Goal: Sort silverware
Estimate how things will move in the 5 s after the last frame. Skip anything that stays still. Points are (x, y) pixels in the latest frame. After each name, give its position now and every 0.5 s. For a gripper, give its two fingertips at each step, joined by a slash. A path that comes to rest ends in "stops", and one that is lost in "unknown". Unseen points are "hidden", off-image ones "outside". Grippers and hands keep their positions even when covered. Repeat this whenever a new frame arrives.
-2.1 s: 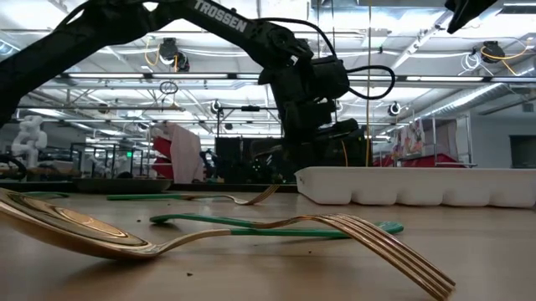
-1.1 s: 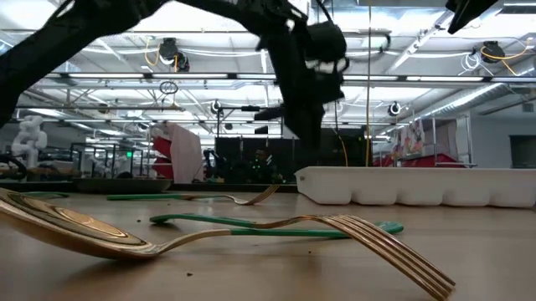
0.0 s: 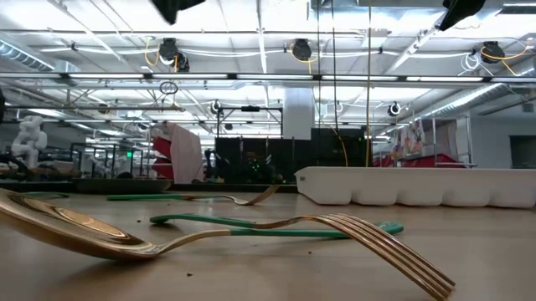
robot's left gripper: (168, 26)/(164, 23) (157, 36)/(153, 33) outside outside outside outside outside outside stops
robot's right gripper: (446, 24)/(441, 30) (398, 20)/(393, 32) (303, 52)/(301, 66) (244, 73)/(249, 88) (224, 138)/(235, 146) (191, 148)/(215, 160) (189, 198)/(216, 203) (217, 213)/(242, 215) (192, 149)/(220, 157) (177, 150)/(211, 170) (198, 167)/(237, 182)

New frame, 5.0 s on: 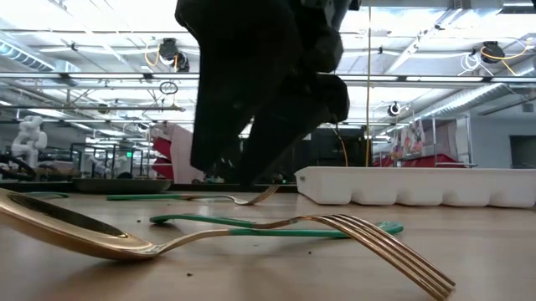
gold fork with green handle: (315, 232) (315, 232) (328, 229) (311, 201) (300, 141) (276, 44) hidden hidden (287, 22) (296, 43) (303, 55)
robot's right gripper: (198, 167)/(237, 182) (187, 216)/(231, 221) (228, 228)/(253, 227) (244, 228)/(245, 228) (240, 154)/(240, 154) (253, 29)/(253, 29) outside outside (276, 27)/(276, 27) (287, 50)/(287, 50) (292, 57)/(292, 57)

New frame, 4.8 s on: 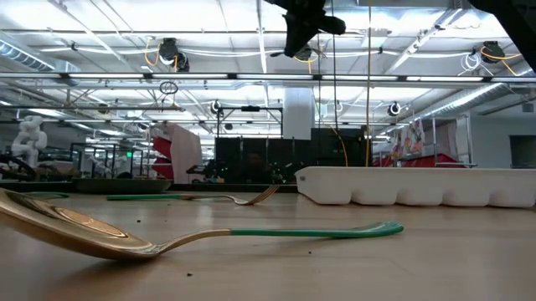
gold fork with green handle: (300, 53) (308, 58) (314, 59) (313, 75) (309, 112) (307, 133) (307, 136) (314, 152) (315, 163) (318, 164) (322, 161)
robot's right gripper: (289, 55)/(289, 55) (299, 61)/(299, 61) (308, 65)/(308, 65) (309, 76)/(309, 76) (302, 121)/(302, 121) (303, 140)/(303, 140) (299, 138)/(299, 138) (309, 152)/(309, 152) (305, 168)/(305, 168) (309, 169)/(309, 169) (314, 162)/(314, 162)

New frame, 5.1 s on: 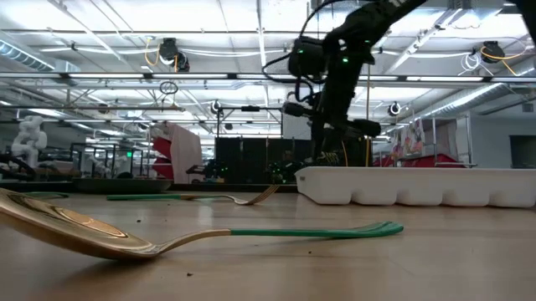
robot's left gripper: outside outside outside outside outside outside outside (185, 74)/(184, 73) (236, 130)/(237, 129) (184, 157)/(185, 158) (167, 166)/(169, 165)
robot's right gripper: (314, 161)/(314, 161) (314, 145)/(314, 145) (315, 174)/(315, 174) (313, 180)/(314, 180) (315, 181)/(321, 183) (314, 141)/(323, 144) (314, 39)/(316, 46) (347, 10)/(347, 18) (387, 19)/(383, 33) (425, 26)/(417, 39) (438, 30)/(428, 41)

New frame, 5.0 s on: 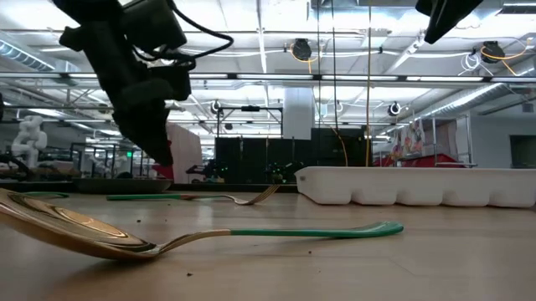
gold knife with green handle: (178, 197) (178, 197) (178, 197) (178, 197) (178, 197) (185, 183) (196, 158) (208, 134) (254, 77) (291, 60) (329, 76)
robot's left gripper: (167, 166)/(169, 165) (170, 169)/(170, 168) (172, 188)/(172, 190) (175, 191)/(175, 191) (177, 210)/(176, 211) (170, 213)/(170, 213) (169, 190)/(169, 190) (213, 135)/(213, 134) (251, 72)/(250, 72) (281, 62)/(279, 64) (322, 83)/(320, 85)
robot's right gripper: (438, 30)/(428, 41) (439, 29)/(428, 41) (438, 28)/(428, 40) (438, 28)/(427, 40) (438, 28)/(428, 40) (438, 28)/(428, 40) (438, 28)/(428, 40) (445, 16)/(436, 29) (480, 0)/(468, 15) outside/(476, 12) outside/(473, 13)

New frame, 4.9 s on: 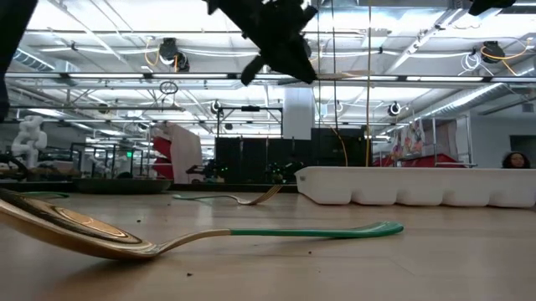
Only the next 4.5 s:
gold knife with green handle: (324, 78) (348, 70) (364, 69) (366, 78) (368, 86) (377, 123) (382, 149) (386, 162) hidden hidden
robot's left gripper: (315, 77)/(314, 79) (347, 78)/(346, 80) (354, 50)/(352, 53) (365, 41)/(364, 44) (365, 84)/(363, 86) (369, 118)/(367, 120) (376, 142)/(374, 145) (381, 154)/(379, 156) (378, 158)/(376, 160) (377, 162)/(375, 164)
robot's right gripper: outside/(473, 13) outside/(472, 13) (476, 0)/(468, 15) (471, 1)/(465, 15) (471, 3)/(464, 16) (459, 5)/(454, 17) (455, 9)/(451, 20) (453, 11)/(449, 21) (450, 11)/(446, 21) (443, 11)/(440, 20)

